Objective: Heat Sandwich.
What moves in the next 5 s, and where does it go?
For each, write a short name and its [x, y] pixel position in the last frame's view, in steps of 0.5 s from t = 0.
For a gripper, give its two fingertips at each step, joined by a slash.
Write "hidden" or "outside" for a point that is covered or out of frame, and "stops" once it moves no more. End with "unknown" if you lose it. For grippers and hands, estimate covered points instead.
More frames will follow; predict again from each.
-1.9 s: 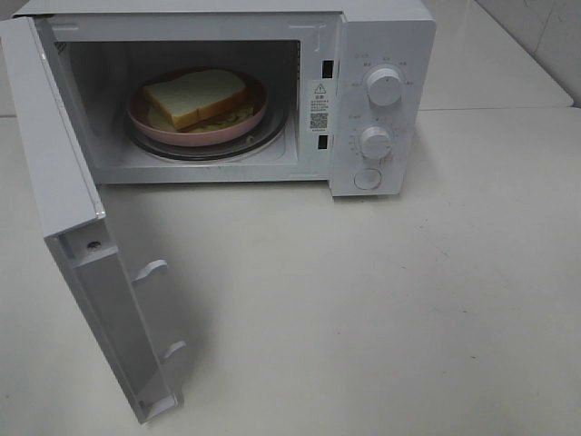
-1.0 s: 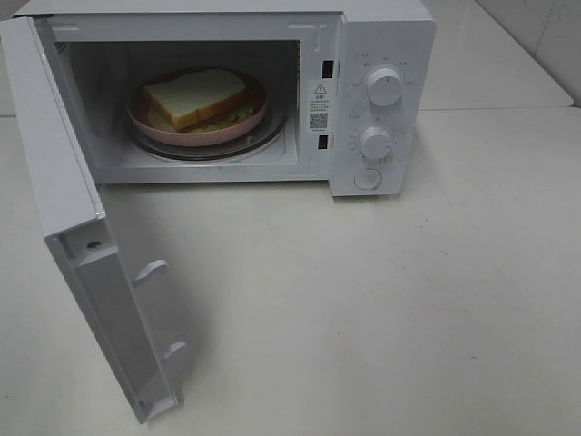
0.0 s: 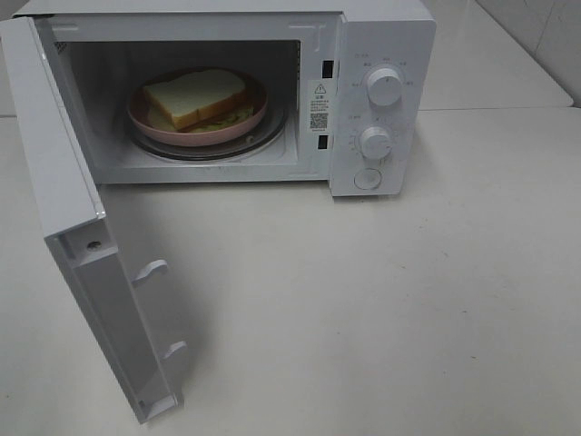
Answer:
white microwave door: [83, 213] [83, 213] [83, 213] [83, 213] [83, 213] [83, 213] [83, 213] [83, 213] [109, 202] [156, 167] [171, 141]
left gripper: outside outside outside outside outside outside outside outside [55, 165]/[61, 170] [129, 150]/[135, 154] [181, 127]/[188, 131]

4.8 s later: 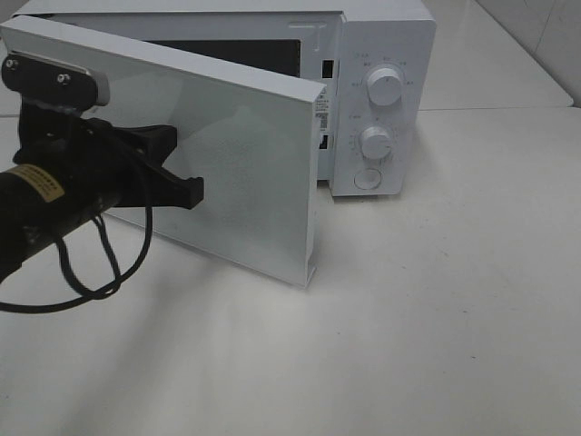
white microwave door: [169, 146] [173, 133] [177, 120] [182, 107] stops
left gripper: [169, 133]/[175, 136] [200, 119]/[207, 122] [231, 105]/[239, 108] [262, 92]/[271, 94] [261, 104]/[269, 106] [258, 117]/[266, 120] [250, 178]/[258, 181] [271, 277]/[280, 277] [160, 317]/[167, 315] [34, 214]/[41, 211] outside

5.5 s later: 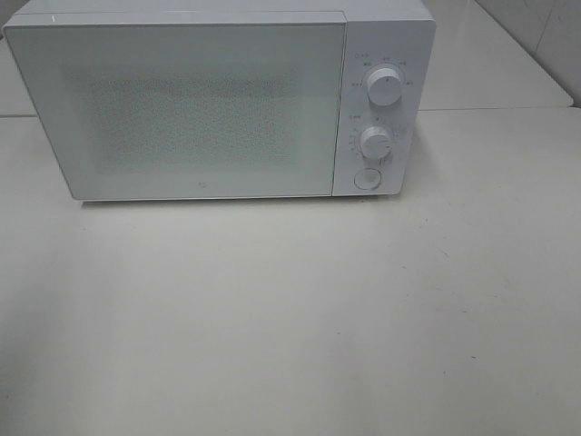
right gripper: outside outside outside outside outside outside outside outside outside [558, 109]/[563, 104] [507, 138]/[514, 133]

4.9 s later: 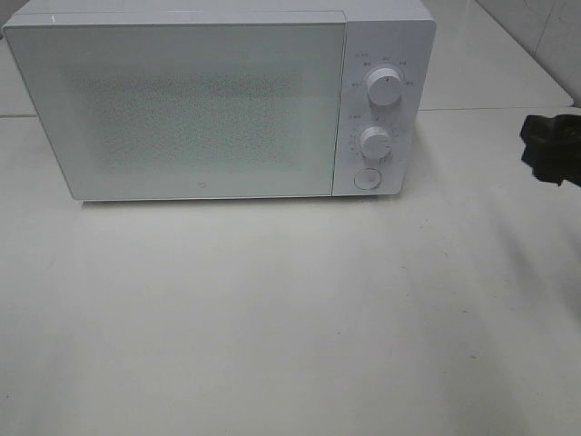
right gripper: [525, 129]/[532, 124] [458, 163]/[466, 159] [419, 177]/[427, 174] [390, 185]/[398, 182] [361, 192]/[369, 190] [359, 183]/[368, 182] [360, 168]/[368, 167] [365, 152]/[379, 152] [347, 154]/[393, 154] [345, 144]/[396, 144] [346, 141]/[396, 141]

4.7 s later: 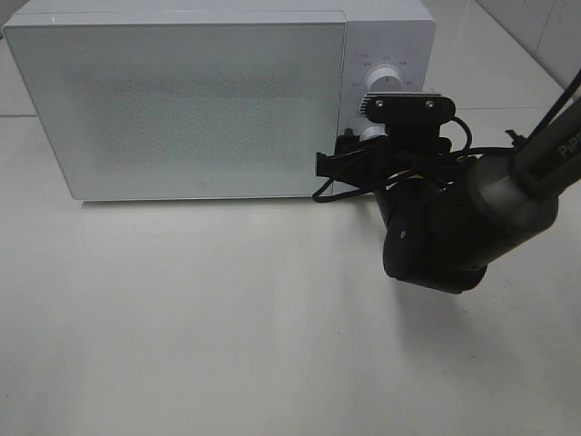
right gripper: [348, 137]/[398, 137] [344, 144]/[395, 144] [354, 141]/[391, 141] [360, 140]/[389, 140] [360, 138]/[389, 142] [362, 134]/[388, 147] [367, 130]/[385, 153] [373, 127]/[379, 157] [377, 126]/[374, 160] [377, 125]/[373, 164] [377, 123]/[372, 168]

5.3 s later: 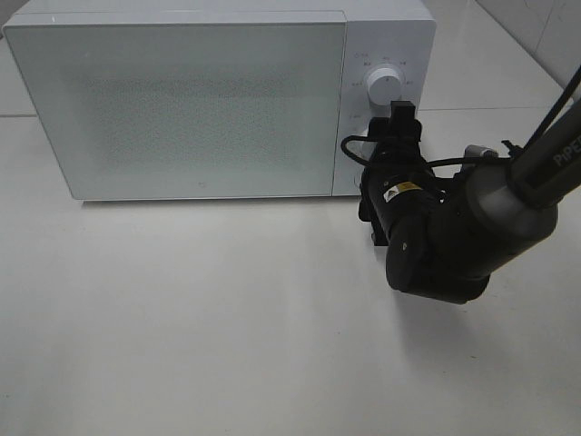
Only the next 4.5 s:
right gripper: [377, 123]/[371, 170] [379, 112]/[375, 167] [382, 124]/[388, 188] [359, 173]/[349, 186] [374, 236]/[376, 229] [440, 272]/[437, 260] [507, 261]/[502, 248] outside outside outside

